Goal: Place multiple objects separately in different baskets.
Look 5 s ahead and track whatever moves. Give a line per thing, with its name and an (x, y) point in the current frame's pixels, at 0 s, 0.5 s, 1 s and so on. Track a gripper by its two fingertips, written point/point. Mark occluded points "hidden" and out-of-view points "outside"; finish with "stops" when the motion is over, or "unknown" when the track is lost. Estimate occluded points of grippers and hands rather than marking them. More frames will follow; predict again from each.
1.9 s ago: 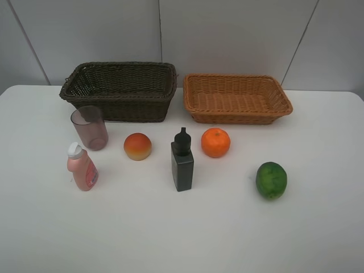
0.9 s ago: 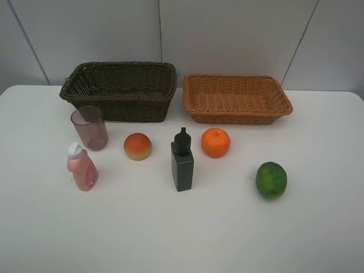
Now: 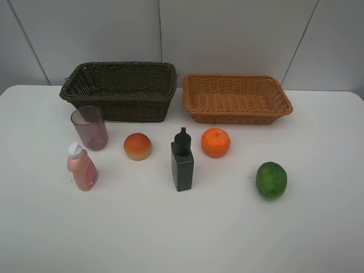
black robot gripper: outside outside outside outside outside (290, 143)/(345, 149) (264, 156)/(316, 164) (256, 166)/(305, 173) (253, 176)/(300, 180) (250, 182)/(295, 185) (250, 185)/(293, 187)

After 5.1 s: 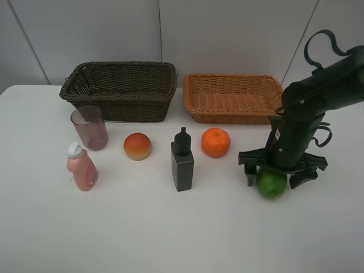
green mango: (271, 180) (274, 181) (274, 180) (274, 159) (273, 115) (272, 70) (269, 70) (264, 92) (260, 97) (262, 93) (261, 93)
black robot gripper: (250, 185)/(292, 188) (256, 186)/(288, 186) (256, 184)/(289, 184) (256, 163)/(289, 162) (255, 119)/(287, 116) (253, 74)/(285, 70) (253, 74)/(282, 70) (251, 93)/(278, 89) (249, 93)/(277, 89) (247, 93)/(278, 89) (232, 89)/(267, 83)

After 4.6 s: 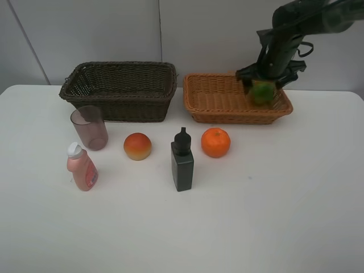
black robot gripper: (246, 93)/(278, 89) (228, 88)/(265, 82) (208, 89)/(249, 81) (183, 113)/(227, 105) (163, 133)/(209, 125) (161, 142)/(207, 132) (162, 155)/(206, 144) (163, 161)/(205, 150) (163, 169)/(204, 157) (172, 167)/(196, 159) (174, 167)/(194, 159)

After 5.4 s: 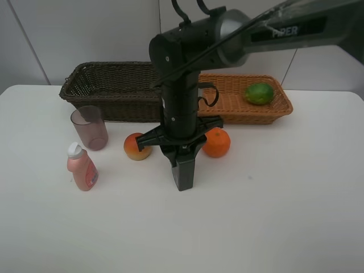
black rectangular bottle: (183, 162) (180, 144) (167, 101) (154, 57) (139, 52) (140, 66) (143, 86) (142, 90) stops
black robot gripper: (174, 167)/(194, 159) (171, 148)/(193, 139) (158, 105)/(179, 99) (145, 63)/(165, 58) (129, 61)/(145, 57) (128, 73)/(145, 69) (127, 77)/(150, 71) (126, 77)/(153, 70) (131, 58)/(164, 46) (145, 66)/(178, 53) (156, 76)/(188, 63)

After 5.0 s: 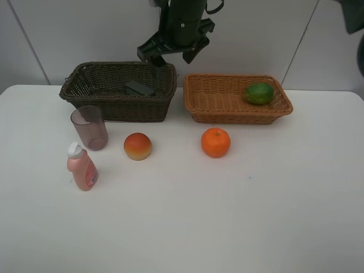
black robot gripper: (156, 76)/(188, 63) (153, 79)/(186, 67) (158, 84)/(191, 74) (164, 89)/(196, 81) (198, 94)/(233, 84) (205, 107)/(241, 101) (201, 127)/(238, 122) (200, 136)/(236, 130) (200, 142)/(235, 135) (198, 141)/(234, 134) (198, 150)/(233, 143)

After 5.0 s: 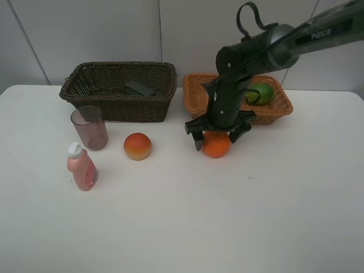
orange: (216, 142) (216, 143) (217, 144) (220, 142) (229, 134) (244, 109) (246, 91) (240, 85) (232, 84) (221, 101) (218, 97)
black robot gripper: (198, 150)/(233, 143) (200, 151)/(232, 143) (202, 152)/(232, 144) (205, 151)/(235, 143) (212, 143)/(244, 134) (227, 119)/(260, 109) (231, 100)/(262, 92) (225, 91)/(254, 86) (219, 86)/(246, 82) (210, 92)/(240, 89) (210, 86)/(242, 83)

